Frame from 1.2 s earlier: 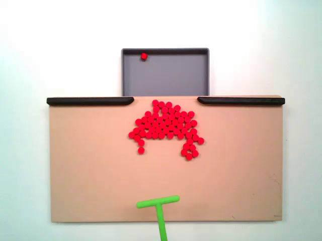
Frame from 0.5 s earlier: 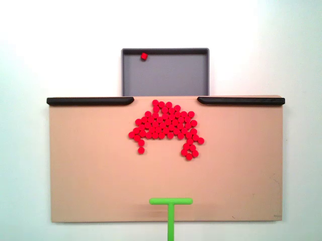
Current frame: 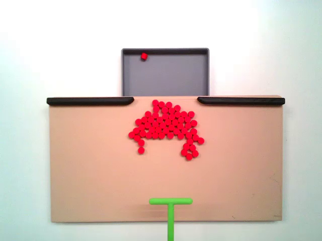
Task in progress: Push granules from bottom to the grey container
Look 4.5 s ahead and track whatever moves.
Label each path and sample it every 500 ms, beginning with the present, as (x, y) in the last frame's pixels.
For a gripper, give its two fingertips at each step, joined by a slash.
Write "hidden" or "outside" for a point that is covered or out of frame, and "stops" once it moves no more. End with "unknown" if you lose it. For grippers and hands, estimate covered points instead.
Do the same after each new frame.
green T-shaped pusher: (171, 227) (173, 228) (176, 228) (178, 228) (181, 222) (185, 209) (189, 192) (191, 177) (183, 182) (163, 220)
robot gripper: outside outside outside outside outside outside outside (182, 191)/(202, 192) (182, 182)/(202, 182) outside

